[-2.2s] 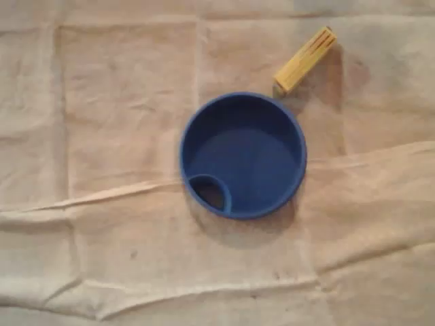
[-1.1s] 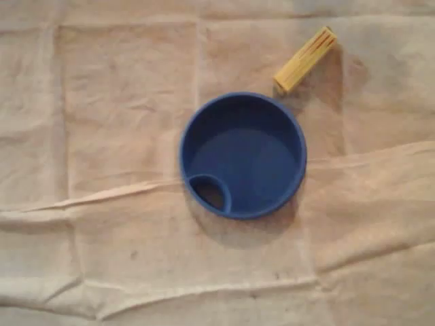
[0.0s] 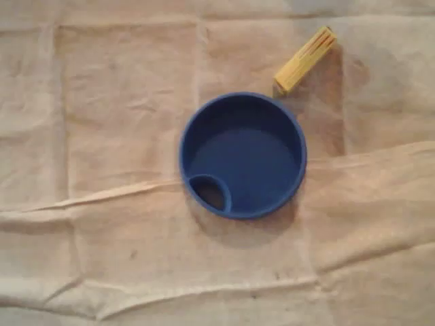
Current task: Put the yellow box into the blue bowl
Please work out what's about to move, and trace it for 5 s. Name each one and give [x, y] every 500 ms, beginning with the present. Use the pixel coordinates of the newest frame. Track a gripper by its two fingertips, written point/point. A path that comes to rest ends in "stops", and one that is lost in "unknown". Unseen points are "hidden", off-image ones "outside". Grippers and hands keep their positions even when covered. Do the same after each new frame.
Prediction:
black robot gripper: outside outside outside [388, 9]/[354, 0] [367, 32]/[327, 6] [356, 42]/[315, 10] [355, 46]/[315, 15] [353, 52]/[314, 22] [352, 59]/[313, 29] [343, 54]/[312, 30] [332, 46]/[312, 31]

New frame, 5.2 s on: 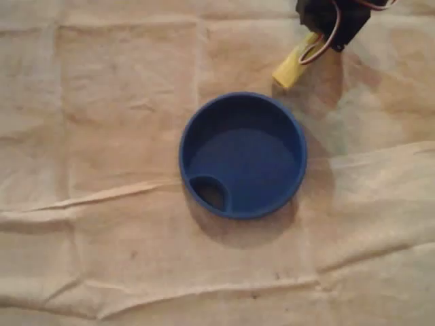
yellow box: [302, 56] [301, 50] [300, 43] [305, 42] [293, 63] [261, 105] [240, 125] [231, 143] [239, 148] [243, 147] [243, 147]
black robot gripper: [328, 43]/[312, 31] [328, 37]/[312, 25] [327, 31]/[311, 19] [335, 25]/[318, 10] [327, 46]/[310, 27] [299, 93]/[284, 70] [277, 117]/[265, 96] [269, 140]/[254, 112] [271, 138]/[254, 114] [274, 110]/[261, 99] [292, 63]/[281, 58]

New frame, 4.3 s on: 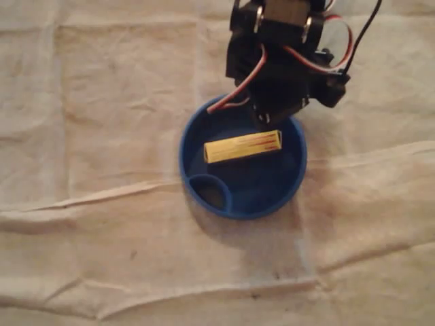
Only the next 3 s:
black robot gripper: [268, 128]/[254, 114] [284, 82]/[272, 76] [307, 33]/[298, 29] outside outside outside outside

